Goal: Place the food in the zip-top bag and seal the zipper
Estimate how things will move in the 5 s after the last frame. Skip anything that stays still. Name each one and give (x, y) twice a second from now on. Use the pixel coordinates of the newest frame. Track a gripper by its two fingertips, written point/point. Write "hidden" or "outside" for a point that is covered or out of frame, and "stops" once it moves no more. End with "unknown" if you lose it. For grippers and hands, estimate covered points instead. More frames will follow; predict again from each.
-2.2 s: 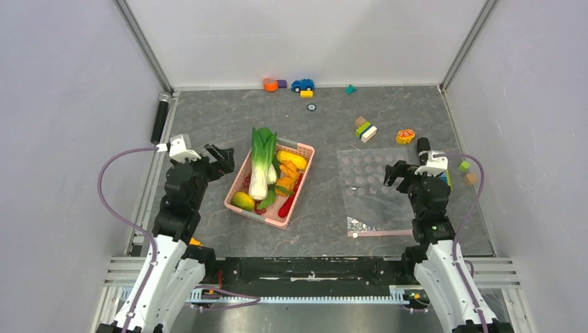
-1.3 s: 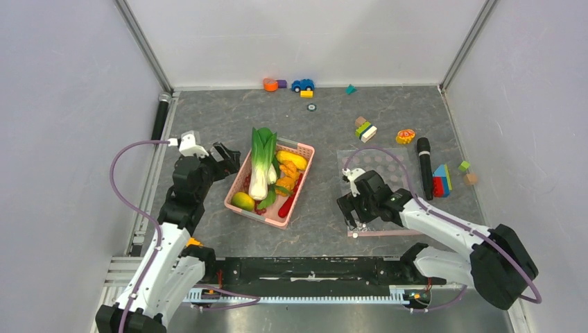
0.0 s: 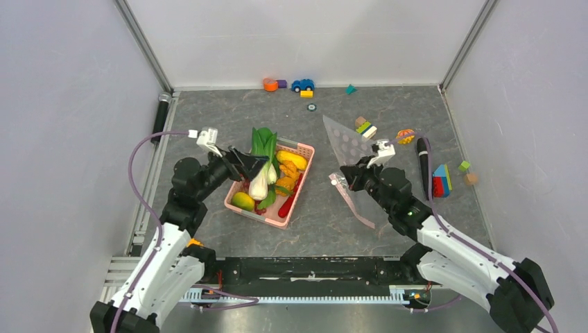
clear zip-top bag: (356, 170) (351, 158) (347, 158) (342, 155) (333, 155) (332, 157) (326, 160) stops
robot's left gripper: (252, 154)/(268, 157) (310, 179)/(324, 190) (328, 187)/(339, 198) (335, 188)/(343, 194) (339, 185)/(348, 191) (354, 180)/(354, 180) (328, 171)/(328, 171) (323, 166)/(323, 166) (321, 169)/(321, 169) stops
robot's right gripper: (342, 166)/(342, 166) (342, 150)/(342, 150) (340, 151)/(340, 151) (339, 152)/(339, 152) (347, 151)/(347, 151) (345, 156)/(345, 156) (351, 160)/(373, 155) (334, 203)/(351, 185) (327, 203)/(346, 186) (331, 199)/(353, 185) (338, 192)/(362, 182)

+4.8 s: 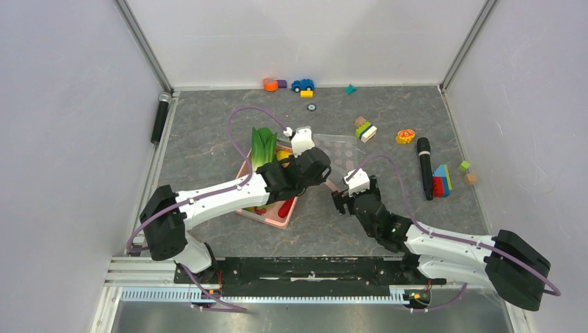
robot's right gripper: (337, 194)/(360, 183) (338, 191)/(362, 181) (341, 191)/(365, 179) (336, 197)/(358, 182) (324, 203)/(342, 182) (326, 198)/(347, 181) (325, 202)/(344, 185) (333, 197)/(355, 184) (339, 191)/(360, 180) (331, 182)/(348, 172) (335, 179)/(335, 179)

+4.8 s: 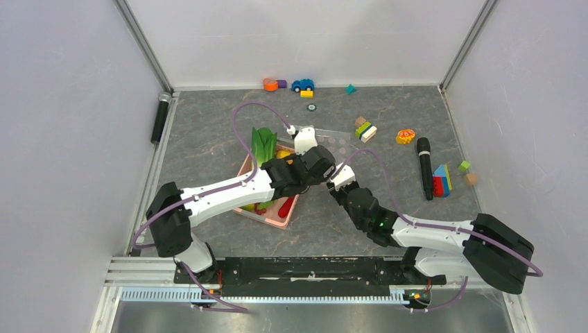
clear zip-top bag: (322, 156) (329, 158) (337, 161) (340, 165) (338, 166) (337, 168) (342, 162) (349, 153) (365, 151) (365, 167) (353, 174)
robot's left gripper: (318, 171)/(318, 171) (303, 182)/(326, 187) (301, 185)/(321, 194) (308, 178)/(330, 185) (312, 176)/(335, 180) (314, 172)/(336, 172) (319, 174)/(332, 174) (329, 174)/(329, 174) (344, 170)/(344, 170) (346, 192)/(346, 192) (345, 197)/(345, 197)
robot's right gripper: (332, 179)/(340, 174) (336, 183)/(336, 183) (343, 183)/(343, 183) (342, 181)/(342, 181) (338, 180)/(338, 180) (333, 183)/(333, 183) (344, 175)/(344, 175) (366, 156)/(366, 156) (390, 163)/(390, 163) (394, 177)/(399, 177) (389, 166)/(390, 166)

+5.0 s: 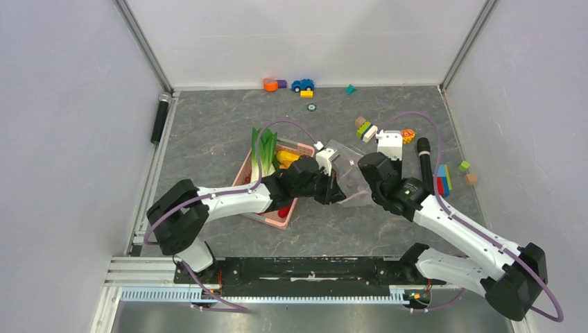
clear zip-top bag: (353, 174) (356, 173) (358, 174) (356, 175) (357, 177) (366, 182) (377, 182) (368, 185) stops
robot's left gripper: (345, 197)/(345, 197) (330, 175)/(331, 175) (333, 188)/(347, 192) (325, 177)/(344, 182) (343, 184)/(343, 184) (346, 186)/(346, 186) (348, 163)/(348, 163) (333, 172)/(334, 172) (330, 174)/(345, 180) (310, 163)/(334, 171) (260, 125)/(287, 126)
robot's right gripper: (390, 166)/(390, 166) (385, 173)/(385, 173) (372, 179)/(372, 179) (363, 178)/(363, 178) (361, 177)/(372, 174) (380, 166)/(380, 166) (397, 176)/(397, 176) (376, 178)/(376, 178) (368, 171)/(368, 171) (370, 171)/(370, 171) (371, 175)/(371, 175)

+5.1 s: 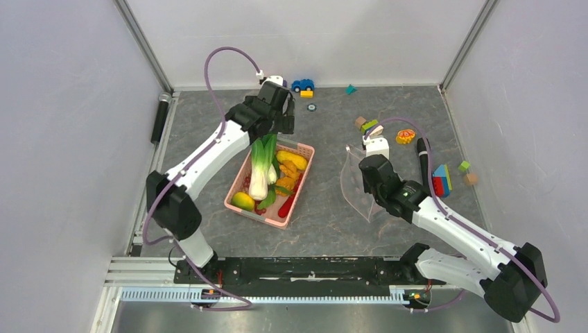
clear zip-top bag: (366, 183) (367, 183) (367, 183) (370, 184) (372, 184) (372, 184) (371, 187) (368, 190) (356, 191) (355, 192) (345, 194)
green and white bok choy: (262, 163) (260, 164) (259, 164) (259, 166) (259, 169) (261, 173) (265, 177) (270, 181) (289, 177) (319, 161) (335, 147)
robot's left gripper: (260, 125)/(287, 126) (253, 137)/(278, 139) (251, 138)/(275, 140) (249, 141)/(267, 143) (257, 147)/(257, 147) (258, 146)/(258, 146) (265, 149)/(265, 149) (269, 160)/(269, 160) (288, 161)/(288, 161) (319, 145)/(319, 145) (333, 132)/(333, 132)
robot's right gripper: (371, 175)/(371, 175) (373, 175)/(373, 175) (373, 175)/(373, 175) (374, 175)/(374, 175) (374, 175)/(374, 175) (372, 175)/(372, 175) (365, 179)/(365, 179) (358, 184)/(358, 184) (345, 183)/(345, 183) (340, 184)/(340, 184) (332, 184)/(332, 184)

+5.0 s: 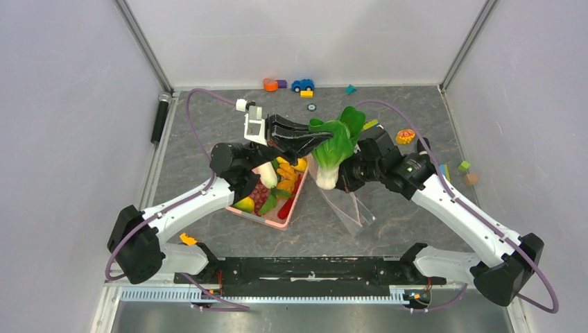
clear zip-top bag: (345, 194) (342, 195) (338, 195) (330, 189) (335, 175) (337, 171) (354, 165) (378, 169) (381, 185) stops
green and white bok choy: (335, 146) (334, 157) (332, 168) (332, 182) (331, 182) (330, 187) (348, 180) (375, 177) (382, 190) stops
robot's left gripper: (333, 131)/(333, 131) (332, 137)/(332, 137) (331, 152)/(331, 152) (334, 175)/(334, 175) (334, 172)/(334, 193) (319, 157)/(326, 182) (289, 152)/(310, 160) (267, 154)/(290, 153) (259, 162)/(282, 158) (259, 163)/(282, 159) (257, 169)/(277, 164)
robot's right gripper: (332, 184)/(332, 184) (330, 185)/(330, 185) (329, 183)/(329, 183) (331, 171)/(331, 171) (335, 162)/(335, 162) (337, 161)/(337, 161) (377, 150)/(377, 150) (396, 145)/(396, 145) (367, 163)/(367, 163) (367, 167)/(367, 167) (368, 168)/(368, 168)

